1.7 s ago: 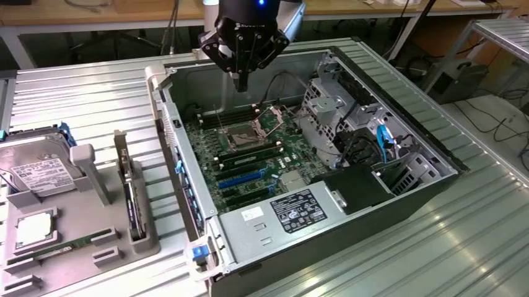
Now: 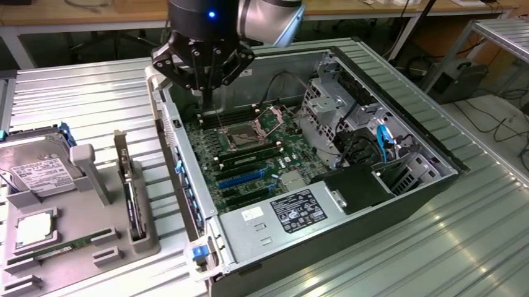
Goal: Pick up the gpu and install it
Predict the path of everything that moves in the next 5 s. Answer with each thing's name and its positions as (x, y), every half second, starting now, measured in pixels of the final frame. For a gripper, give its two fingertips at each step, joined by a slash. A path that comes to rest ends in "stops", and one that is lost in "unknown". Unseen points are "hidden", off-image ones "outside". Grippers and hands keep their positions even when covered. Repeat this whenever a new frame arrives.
black two-finger gripper: (206, 110)/(211, 110) (191, 116)/(196, 115) (177, 121)/(182, 121) (162, 127)/(168, 127) (144, 135)/(150, 134) (134, 145)/(140, 144) (123, 154)/(129, 153) (112, 161)/(117, 160) (108, 162)/(121, 160) (105, 162)/(125, 159) (101, 163)/(128, 158)

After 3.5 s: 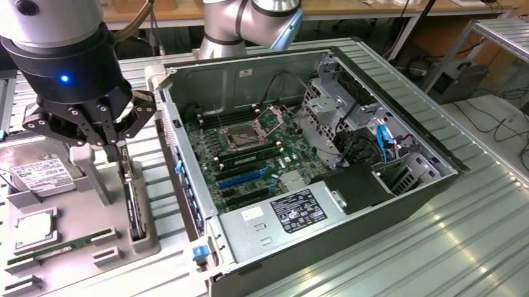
black two-finger gripper: (112, 161)/(117, 160) (108, 162)/(121, 160) (105, 162)/(125, 159) (101, 163)/(128, 158) (102, 167)/(130, 162) (103, 171)/(130, 166) (105, 175)/(131, 170) (106, 180)/(132, 175) (106, 184)/(132, 179) (106, 189)/(131, 183) (110, 192)/(135, 187)

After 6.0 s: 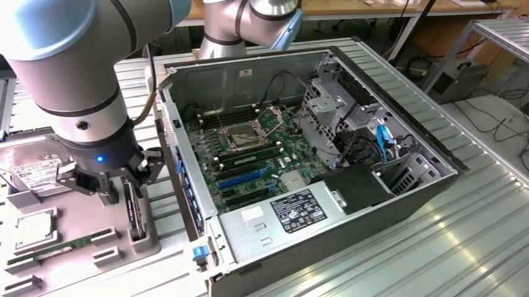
graphics card: (131, 198) (131, 198) (131, 198) (131, 198) (131, 198) (131, 197) (130, 196) (128, 192) (124, 184) (120, 176) (116, 167)
black two-finger gripper: (115, 203)/(139, 197) (120, 202)/(136, 198) (123, 201)/(134, 199) (123, 201)/(134, 199) (124, 201)/(134, 198) (124, 200)/(135, 198) (123, 199)/(134, 197) (121, 196)/(132, 194) (116, 188)/(128, 186) (111, 180)/(124, 177) (107, 171)/(121, 169)

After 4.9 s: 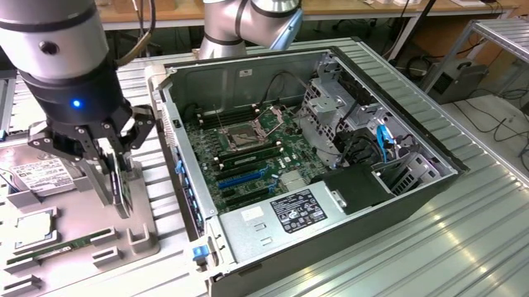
graphics card: (117, 169) (113, 160) (113, 148) (116, 134) (133, 118) (153, 111) (177, 107) (194, 106) (212, 105) (230, 106) (247, 107)
black two-finger gripper: (107, 173)/(122, 171) (104, 163)/(119, 161) (104, 151)/(119, 148) (107, 136)/(122, 134) (124, 122)/(139, 119) (145, 113)/(159, 111) (169, 107)/(182, 105) (186, 104)/(199, 102) (205, 102)/(217, 100) (223, 102)/(234, 99) (240, 103)/(251, 100)

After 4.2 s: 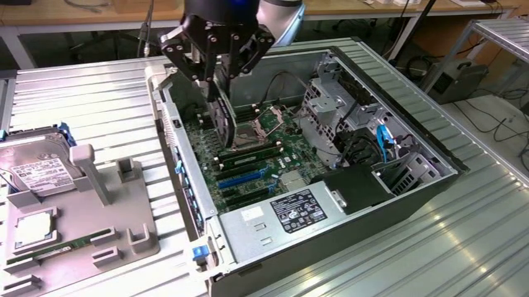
graphics card: (220, 105) (237, 106) (254, 107) (268, 109) (279, 110) stops
black two-finger gripper: (212, 101)/(224, 99) (230, 102)/(241, 100) (247, 103)/(258, 100) (262, 104)/(272, 101) (274, 106)/(283, 102) stops

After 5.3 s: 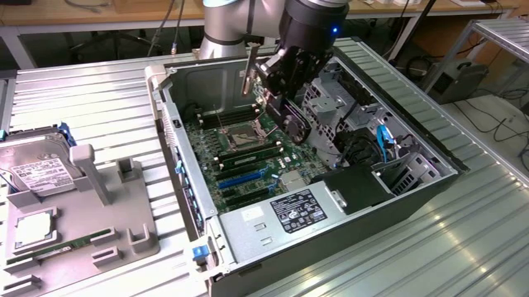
graphics card: (279, 109) (278, 109) (276, 109) (274, 110) (273, 110) (271, 111) (269, 112) (268, 112) stops
black two-finger gripper: (277, 108)/(285, 103) (277, 108)/(285, 103) (277, 108)/(285, 102) (278, 108)/(284, 102) (278, 108)/(284, 101) (280, 108)/(284, 101) (281, 107)/(284, 100) (282, 107)/(284, 100) (284, 108)/(285, 100) stops

